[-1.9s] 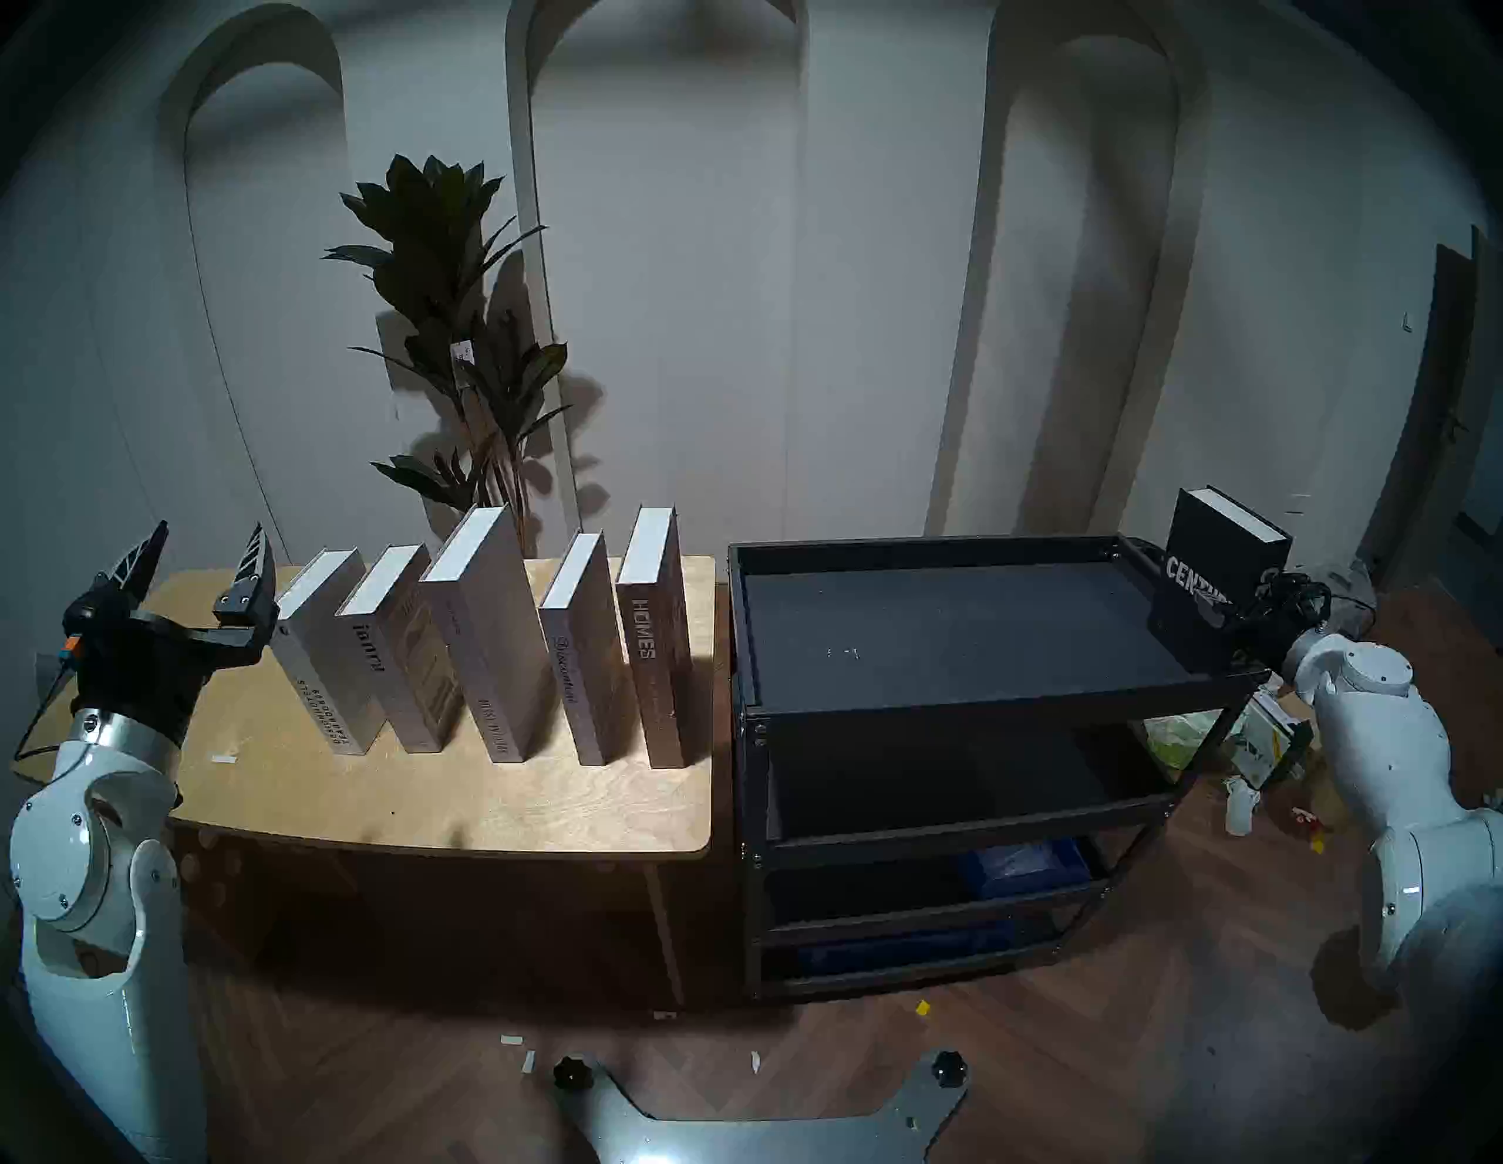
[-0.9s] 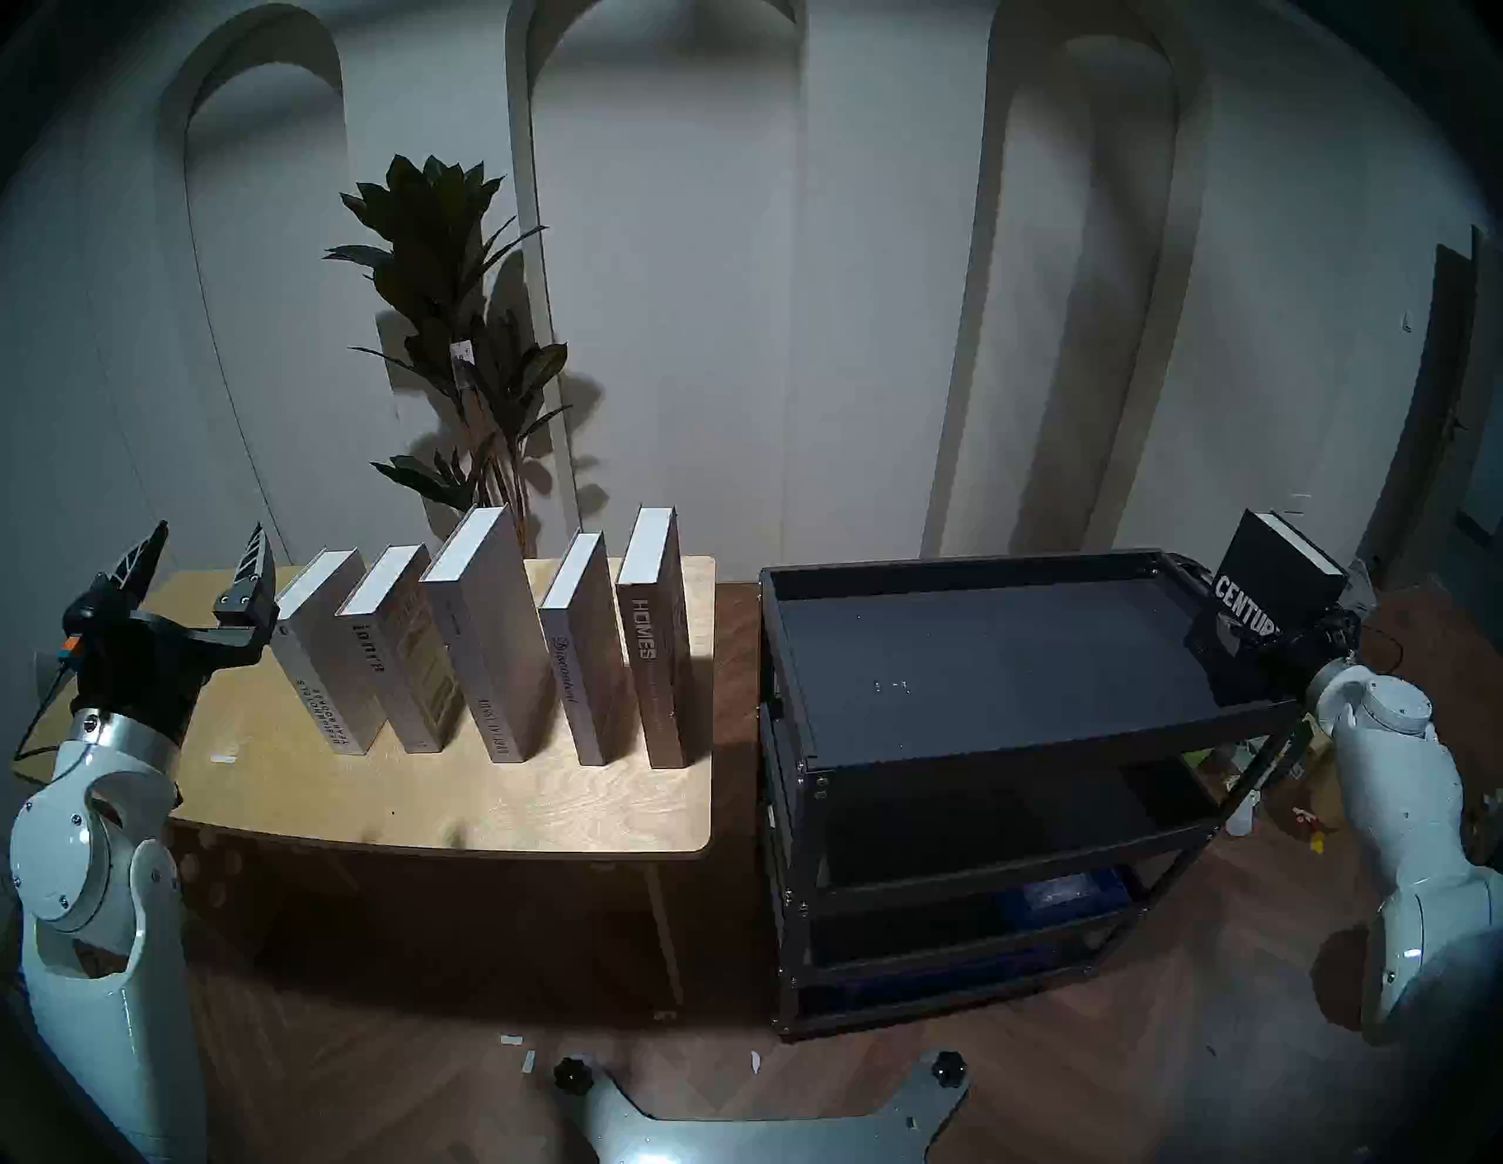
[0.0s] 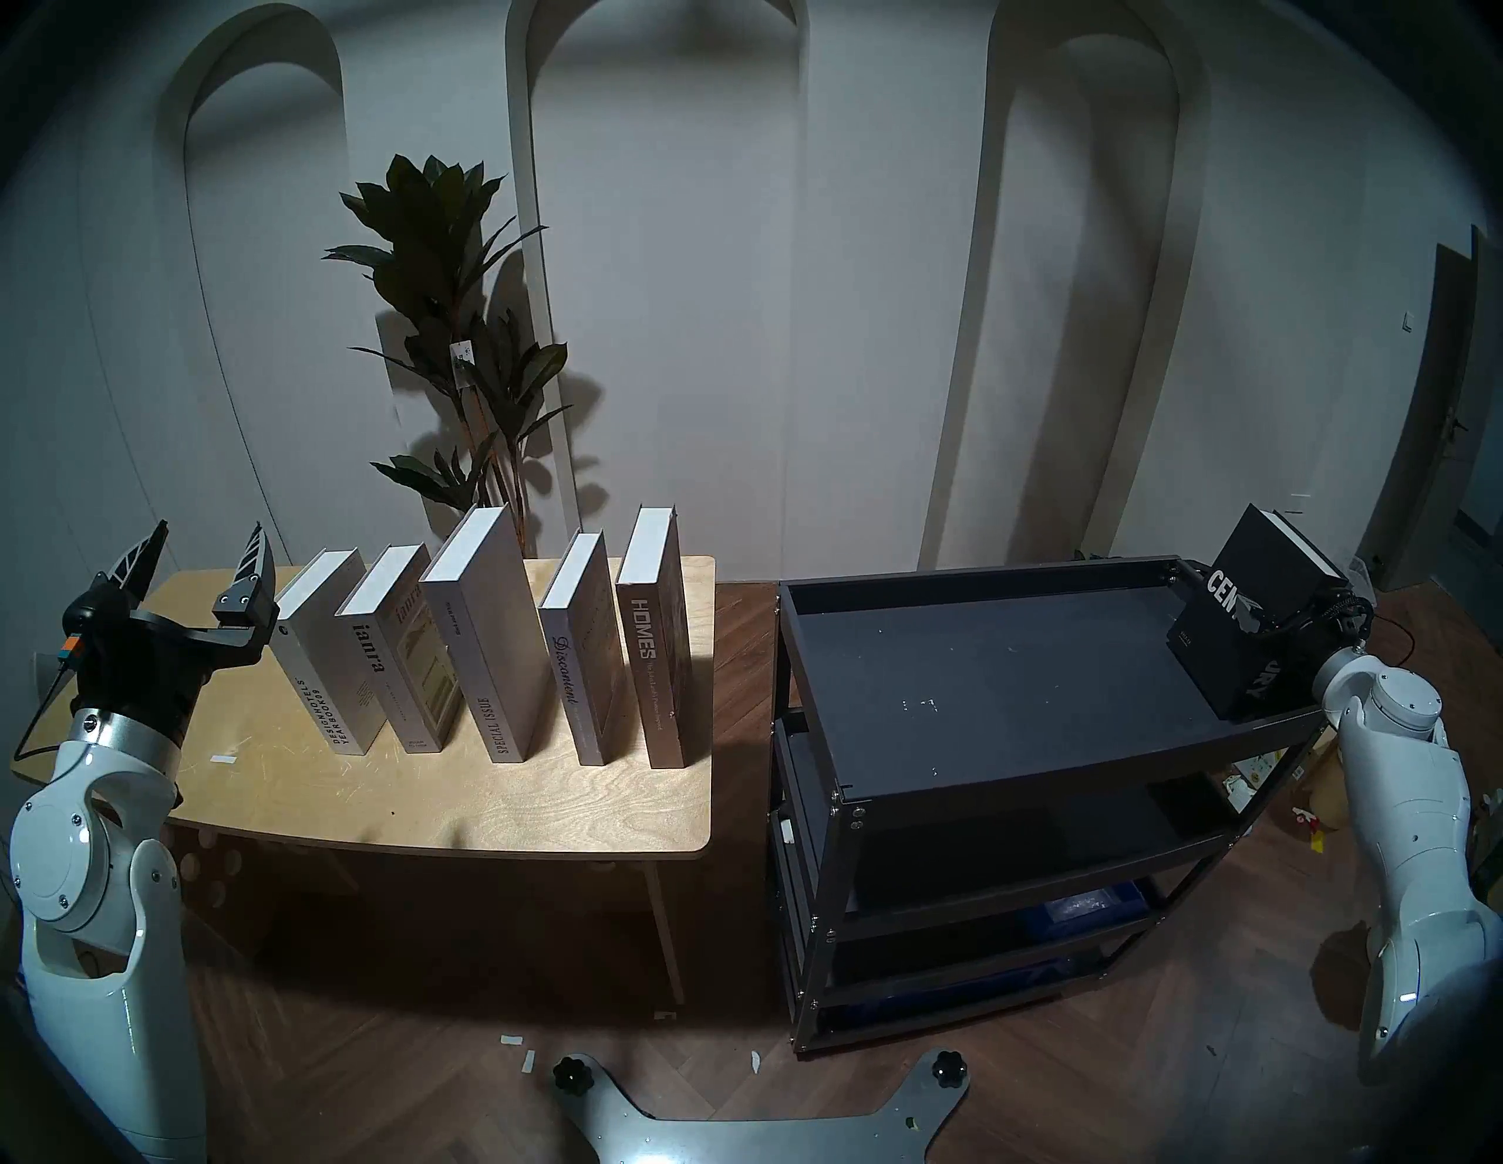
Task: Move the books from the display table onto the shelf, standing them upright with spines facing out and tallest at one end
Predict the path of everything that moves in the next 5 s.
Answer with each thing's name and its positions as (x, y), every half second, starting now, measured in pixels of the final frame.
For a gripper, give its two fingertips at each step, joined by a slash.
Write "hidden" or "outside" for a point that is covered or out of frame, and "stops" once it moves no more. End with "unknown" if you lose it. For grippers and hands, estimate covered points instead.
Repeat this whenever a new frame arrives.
black CENTURY book: (1259, 612) (1254, 591) (1259, 568) (1278, 593) (1290, 606) stops
robot's right gripper: (1262, 589)/(1229, 590) (1259, 581)/(1226, 586) (1257, 537)/(1225, 548) (1289, 568)/(1260, 578) (1292, 586)/(1264, 597) (1302, 571)/(1275, 583) (1317, 587)/(1286, 601) (1330, 594)/(1289, 609) (1331, 562)/(1290, 575) (1336, 514)/(1297, 527) (1329, 456)/(1294, 463)

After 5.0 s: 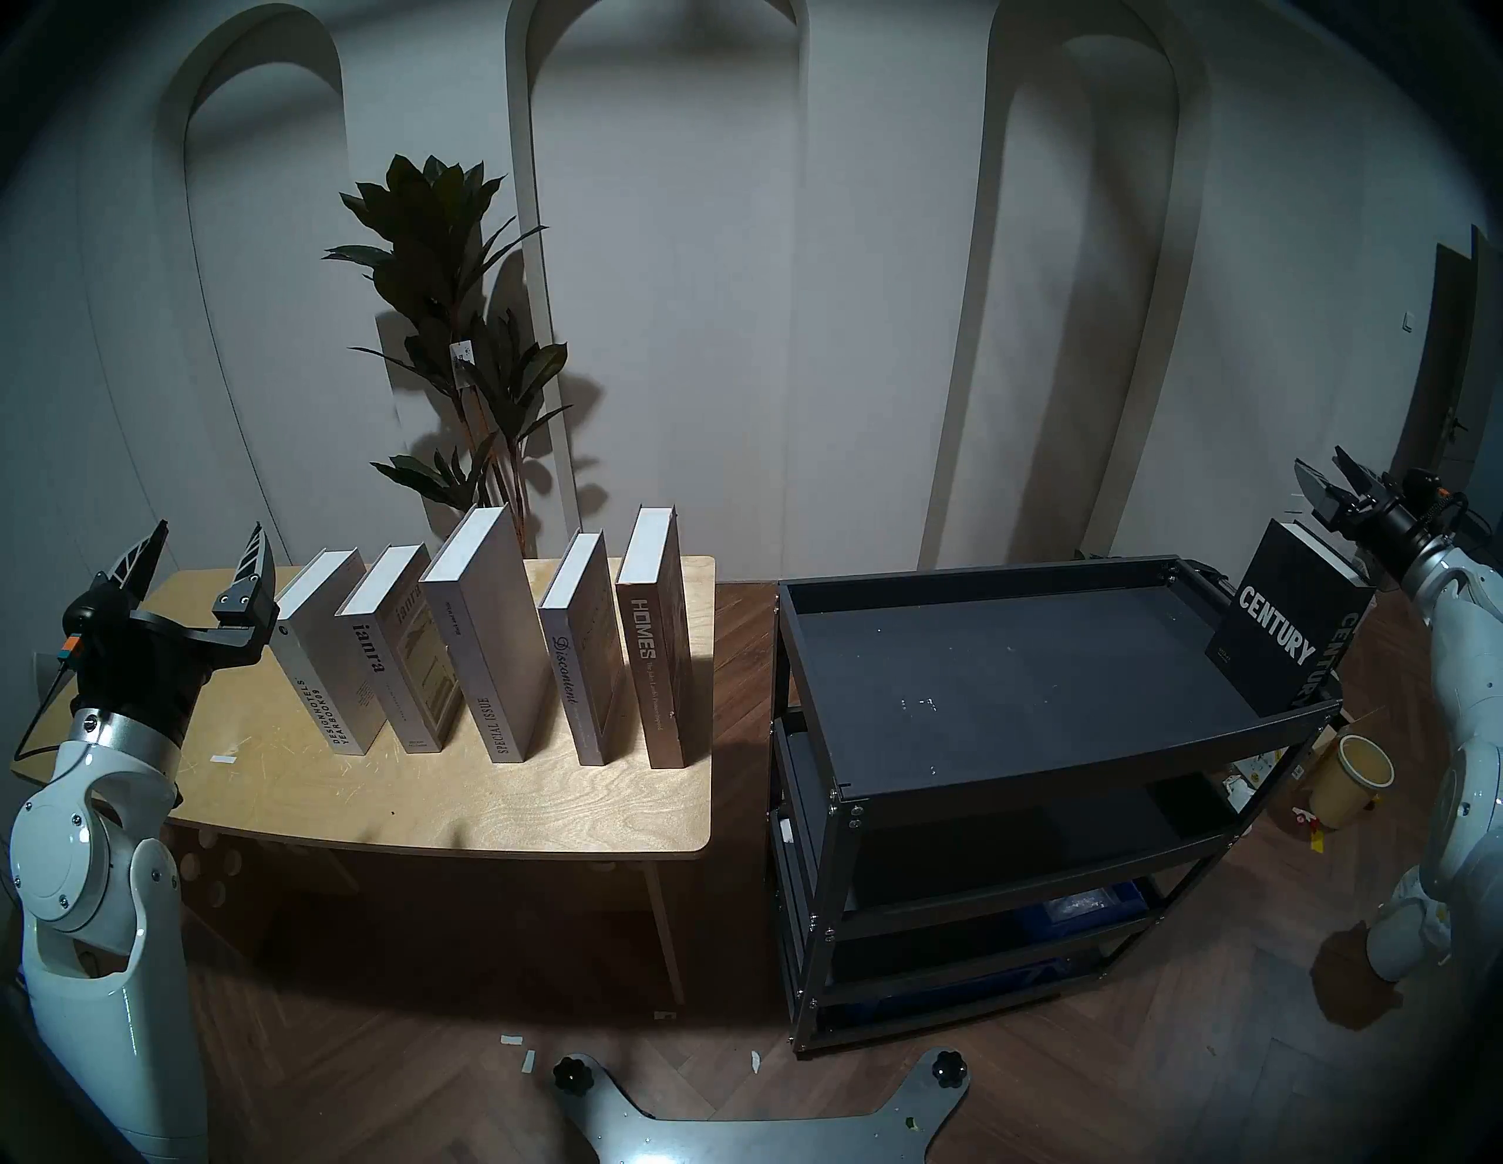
robot's left gripper: (157, 533)/(247, 535) (157, 536)/(247, 537) (159, 539)/(248, 540) (148, 558)/(234, 557) (143, 606)/(225, 603) (152, 610)/(233, 607) (181, 609)/(261, 607) (210, 635)/(285, 632) (210, 639)/(280, 636) (219, 634)/(285, 632) (228, 635)/(289, 633)
robot's right gripper: (1329, 456)/(1294, 463) (1231, 412)/(1199, 425) (1087, 439)/(1062, 459) (951, 482)/(932, 507) (915, 485)/(896, 515) (933, 471)/(909, 504) (965, 480)/(934, 513) (993, 489)/(957, 523) (1009, 498)/(965, 530) (1018, 517)/(963, 543) (1044, 544)/(977, 559)

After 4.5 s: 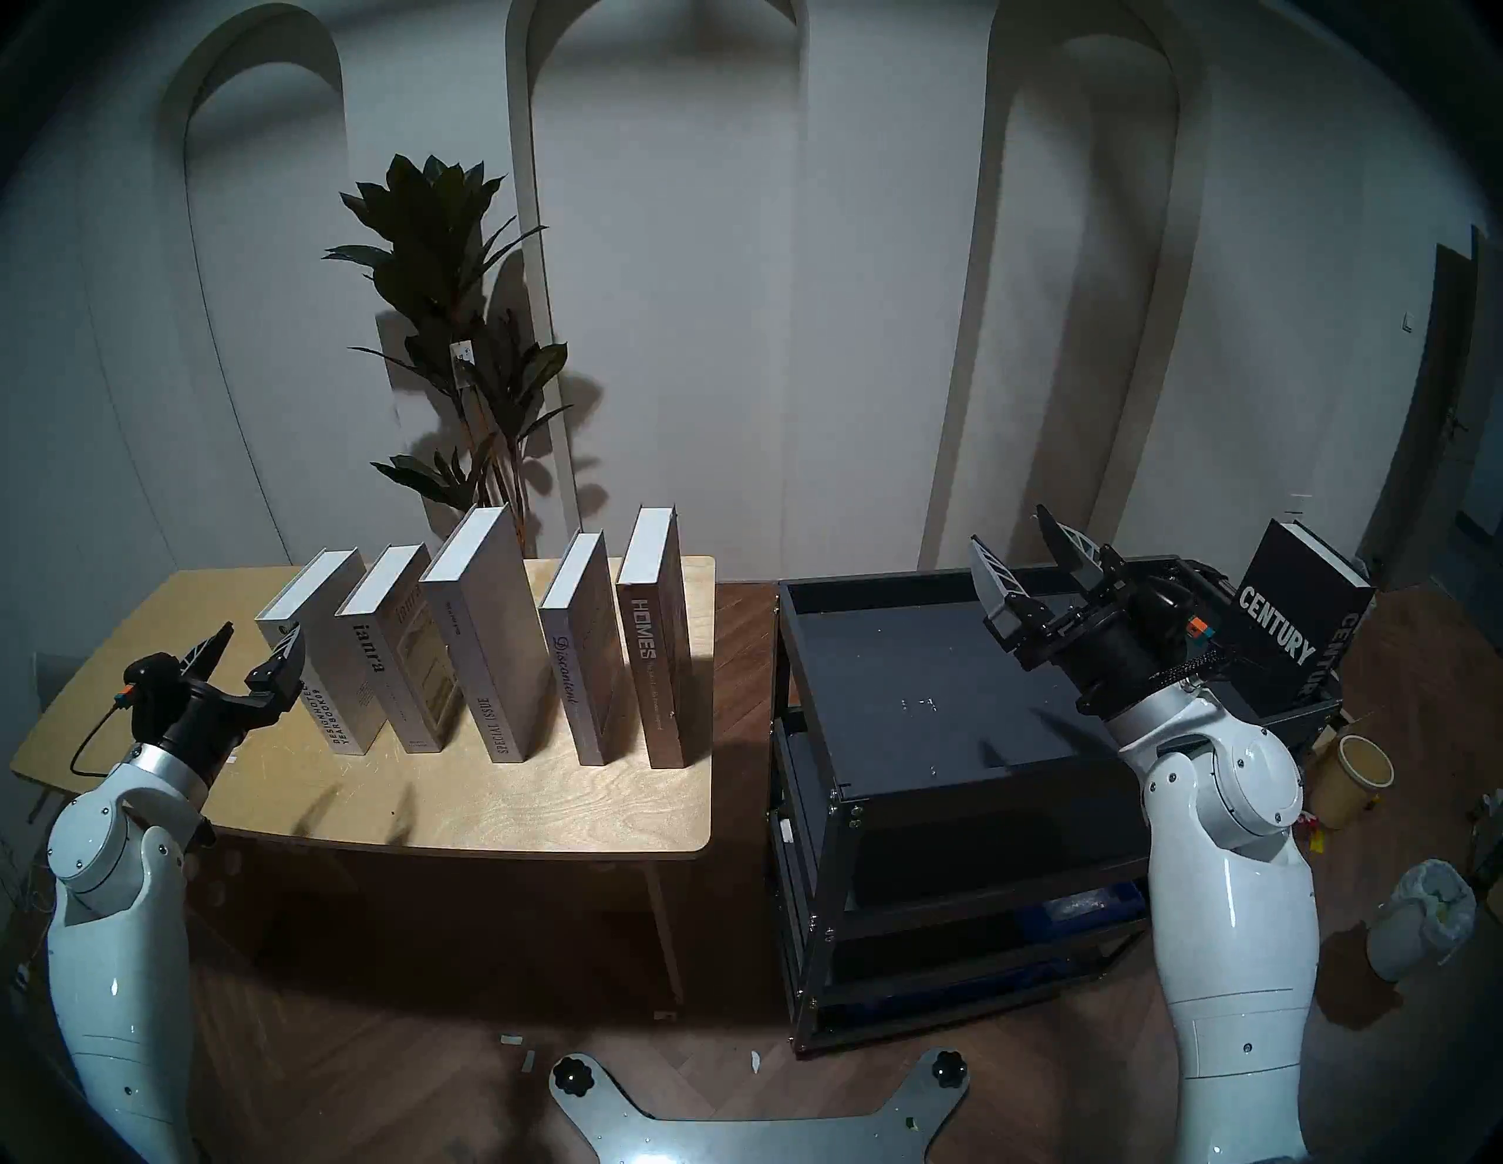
white Design Hotels book: (334, 650) (334, 650) (334, 650) (334, 650) (334, 650) (334, 650) (327, 633) (282, 580) (214, 495) (204, 427) (202, 380)
robot's left gripper: (219, 634)/(285, 632) (228, 635)/(289, 633) (220, 626)/(277, 624) (237, 617)/(292, 618) (246, 613)/(297, 616) (253, 610)/(304, 612) (273, 615)/(294, 615) (235, 565)/(258, 564) (152, 477)/(174, 475) (137, 404)/(157, 399) (136, 356)/(153, 347)
robot's right gripper: (1018, 517)/(963, 543) (1044, 544)/(977, 559) (1063, 582)/(987, 585) (1086, 617)/(1002, 611) (1097, 632)/(1010, 621) stops

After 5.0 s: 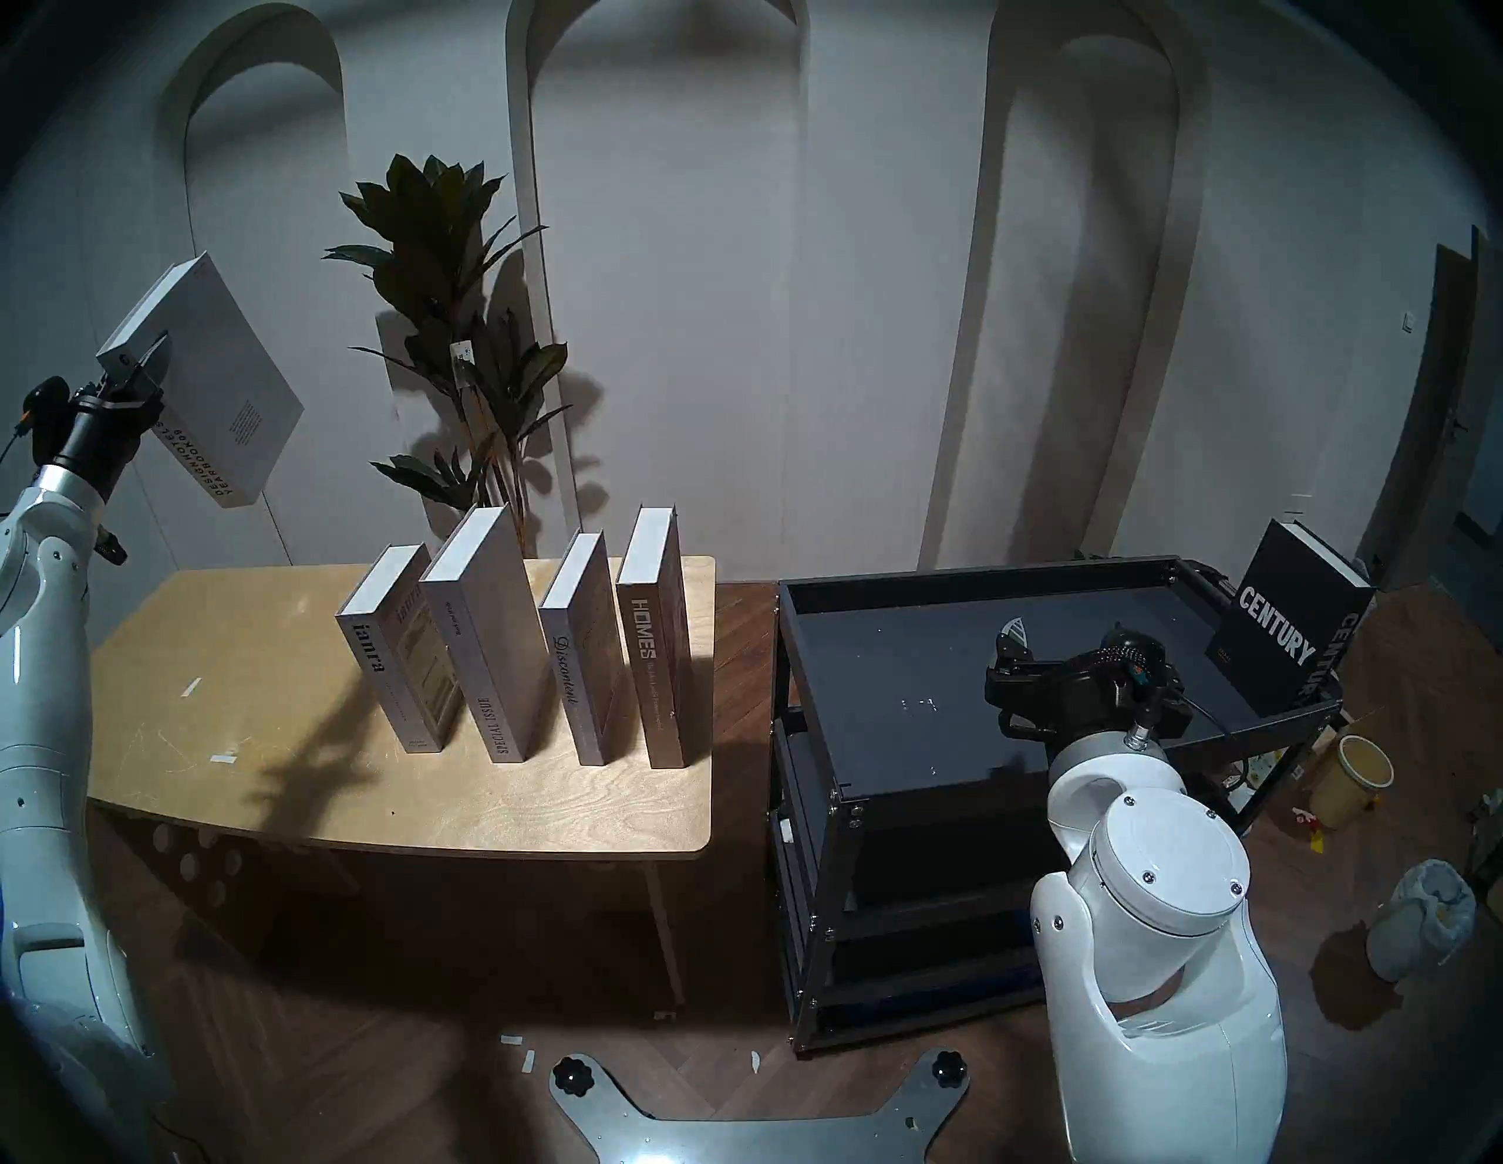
white Design Hotels book: (202, 380) (207, 358) (211, 337) (253, 314) (329, 285) (373, 281) (407, 312) (420, 340) (409, 332) stops
robot's left gripper: (136, 356)/(153, 347) outside/(144, 309) outside (164, 278)/(182, 258) (232, 228)/(259, 210) (271, 208)/(301, 189) (305, 230)/(336, 211) (336, 273)/(365, 253) (308, 261)/(338, 236) (309, 283)/(339, 256) (311, 292)/(341, 264)
robot's right gripper: (1100, 634)/(1012, 619) (1099, 635)/(1011, 620) (1059, 596)/(971, 582) (959, 586)/(877, 581) (860, 550)/(777, 556) (741, 487)/(650, 507) (588, 465)/(492, 509) (474, 432)/(377, 494) (456, 408)/(369, 470) (479, 367)/(401, 427) (477, 357)/(406, 416)

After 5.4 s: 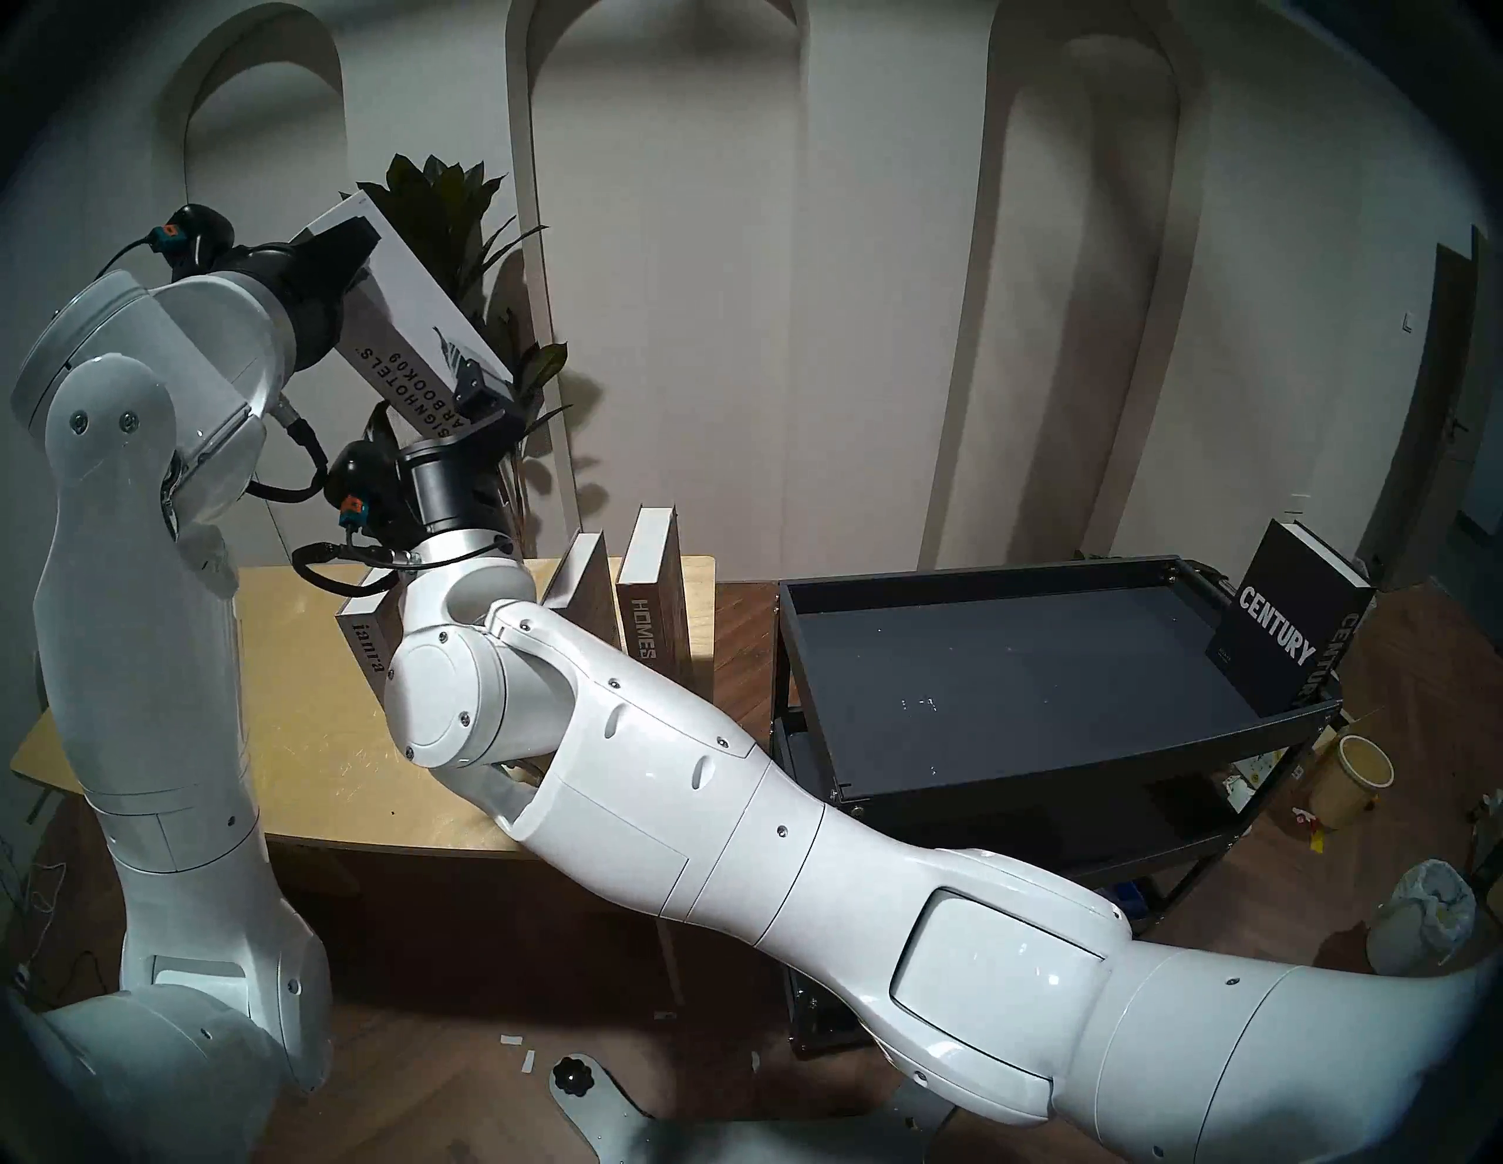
white Design Hotels book: (402, 338) (418, 336) (432, 328) (450, 315) (481, 297) (620, 280) (766, 247) (885, 258) (981, 287) (1002, 337) (1028, 385)
robot's left gripper: (304, 286)/(335, 258) (322, 277)/(354, 249) (342, 280)/(373, 251) (354, 286)/(421, 214) (272, 170)/(343, 73) outside stops
robot's right gripper: (445, 349)/(376, 411) (428, 340)/(358, 401) (461, 330)/(389, 382) (457, 340)/(427, 360) (481, 314)/(451, 331) (602, 304)/(571, 313) (762, 265)/(727, 264) (881, 267)/(847, 261) (973, 305)/(940, 297) (998, 352)/(965, 344) (1022, 412)/(990, 407)

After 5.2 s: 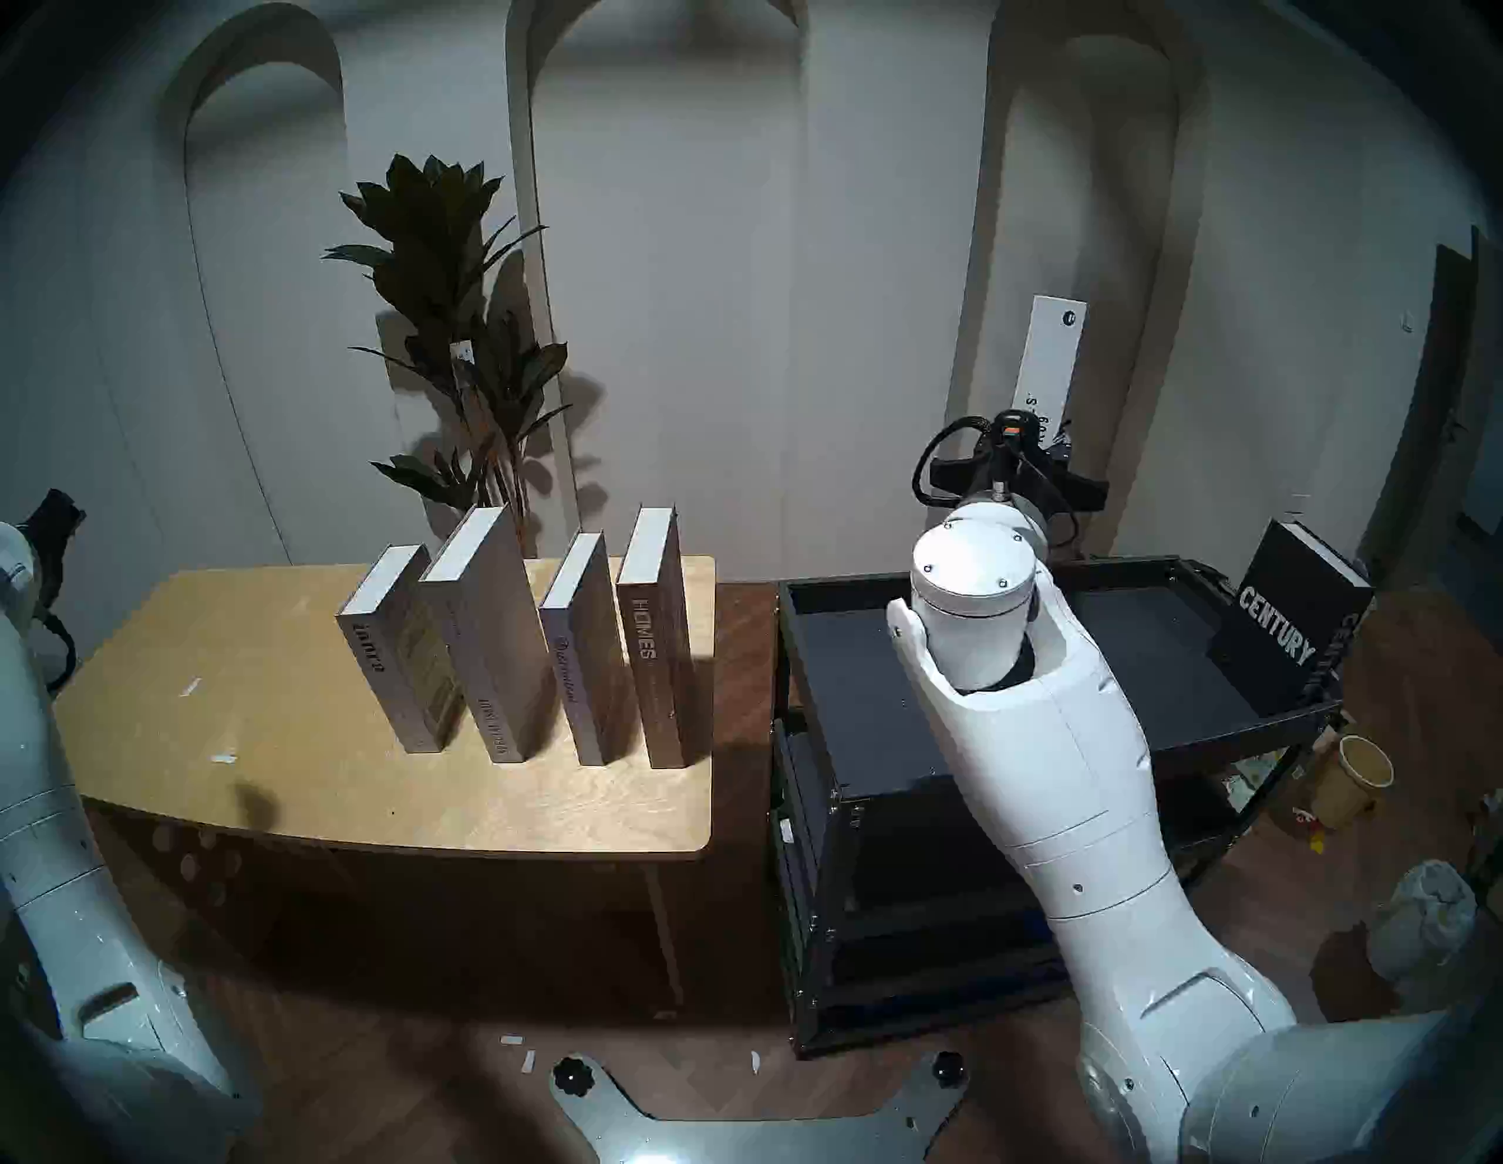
white Design Hotels book: (1040, 404) (1073, 425) (1104, 447) (1132, 465) (1158, 488) (1205, 507) (1233, 503) (1257, 496) (1259, 474) (1261, 453) (1233, 519)
robot's left gripper: outside/(80, 533) outside/(84, 555) outside/(90, 576) (81, 650)/(101, 588) (86, 648)/(115, 587) (96, 649)/(132, 587) (98, 670)/(134, 606) (95, 690)/(125, 621) (96, 692)/(125, 622) (93, 706)/(114, 636) (104, 707)/(133, 636)
robot's right gripper: (1035, 425)/(1002, 421) (1069, 448)/(1035, 445) (1108, 460)/(1074, 460) (1145, 474)/(1111, 478) (1174, 494)/(1142, 500) (1225, 509)/(1194, 516) (1251, 526)/(1222, 530) (1300, 510)/(1276, 506) (1266, 518)/(1243, 513) (1295, 453)/(1268, 455) (1262, 530)/(1241, 532)

